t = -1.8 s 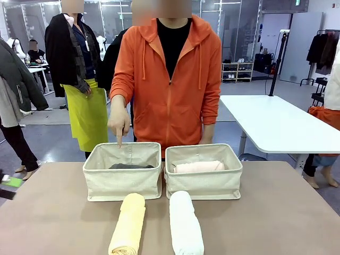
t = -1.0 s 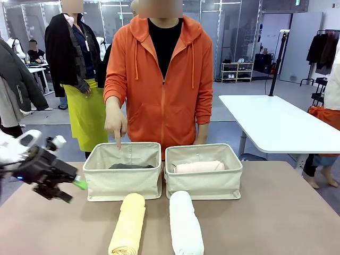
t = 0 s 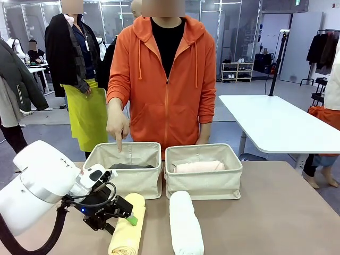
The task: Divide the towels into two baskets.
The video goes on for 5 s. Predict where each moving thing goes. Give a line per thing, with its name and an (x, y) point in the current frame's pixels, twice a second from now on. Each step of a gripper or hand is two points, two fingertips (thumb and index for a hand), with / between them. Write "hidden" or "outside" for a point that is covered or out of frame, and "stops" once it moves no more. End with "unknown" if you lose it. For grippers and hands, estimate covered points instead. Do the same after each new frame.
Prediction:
yellow rolled towel: (129, 225) (129, 225) (130, 225) (132, 226) (137, 225) (134, 211) (121, 197) (114, 190) (113, 172) (113, 140) (118, 149)
robot's left gripper: (136, 223)/(116, 231) (136, 222)/(116, 231) (136, 223)/(120, 230) (136, 227)/(132, 229) (143, 225)/(137, 228) (142, 215)/(135, 217) (119, 194)/(113, 192) (118, 195)/(112, 192) (115, 175)/(110, 170) (110, 141)/(109, 134) (114, 147)/(114, 140)

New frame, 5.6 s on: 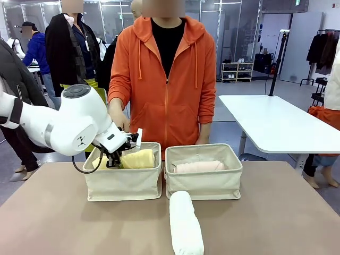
hand on the left: (126, 135)/(123, 148) (139, 130)/(136, 138) (129, 146)/(125, 153) (132, 148)/(128, 155) (132, 148)/(128, 155) (132, 148)/(129, 155) (134, 148)/(130, 155) (134, 148)/(131, 155) (136, 148)/(132, 155) (140, 147)/(137, 154) (132, 131)/(133, 135)
hand on the right: (195, 150)/(198, 158) (195, 151)/(198, 158) (195, 151)/(198, 159) (195, 151)/(198, 158) (195, 151)/(198, 158) (194, 150)/(197, 158) (194, 150)/(197, 158) (194, 150)/(197, 158) (195, 150)/(198, 157) (198, 150)/(200, 157) (207, 150)/(210, 158)
robot's left gripper: (121, 165)/(122, 159) (118, 172)/(122, 154) (120, 169)/(124, 151) (120, 170)/(124, 152) (120, 170)/(124, 152) (120, 169)/(124, 152) (97, 157)/(103, 142) (41, 156)/(48, 150) outside outside outside

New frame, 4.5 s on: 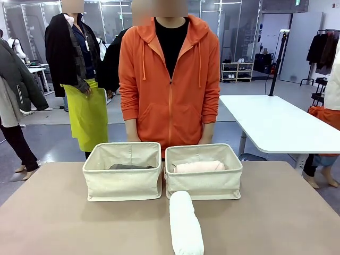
hand on the left: (140, 147)/(137, 154) (132, 131)/(133, 135) (129, 134)/(122, 146) (129, 134)/(122, 146) (122, 133)/(116, 145) (122, 134)/(117, 146) (124, 135)/(119, 147) stops
hand on the right: (198, 150)/(200, 157) (207, 150)/(210, 158) (211, 149)/(214, 157) (210, 150)/(213, 158) (190, 151)/(192, 158) (189, 150)/(191, 157) (190, 150)/(193, 157) stops
robot's right gripper: outside outside outside outside (314, 205)/(315, 184) (278, 197)/(274, 176) (232, 206)/(220, 188) (206, 227)/(187, 215) (202, 231)/(182, 220) (198, 235)/(178, 225) (189, 232)/(174, 225)

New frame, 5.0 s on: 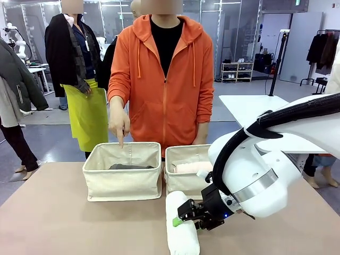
white rolled towel: (182, 225) (181, 225) (184, 222) (193, 198) (202, 191) (196, 188) (166, 161) (137, 147) (130, 150) (128, 158) (128, 161)
hand on the left: (126, 135)/(122, 148) (126, 135)/(122, 148) (126, 135)/(122, 148) (126, 135)/(122, 148) (127, 136)/(122, 148) (127, 136)/(123, 149) (126, 137)/(122, 150) (125, 137)/(120, 149) (126, 140)/(122, 151) (129, 145)/(125, 153) (131, 148)/(127, 154)
robot's right gripper: (189, 232)/(174, 225) (181, 231)/(178, 229) (186, 227)/(179, 225) (197, 199)/(190, 201) (207, 192)/(200, 195) (206, 194)/(199, 197) (175, 159)/(172, 166) (142, 138)/(142, 146) (131, 147)/(132, 154) (129, 148)/(130, 162) (128, 142)/(130, 161)

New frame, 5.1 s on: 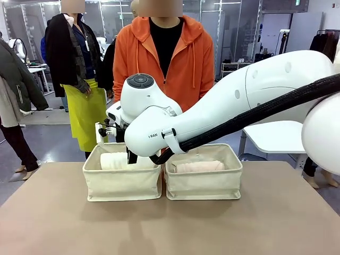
robot's right gripper: (128, 142)/(130, 161) (129, 141)/(130, 160) (129, 141)/(130, 161) (129, 141)/(130, 161) (140, 132)/(138, 151) (180, 145)/(171, 158) (225, 141)/(220, 139) (289, 154)/(282, 141) outside outside outside

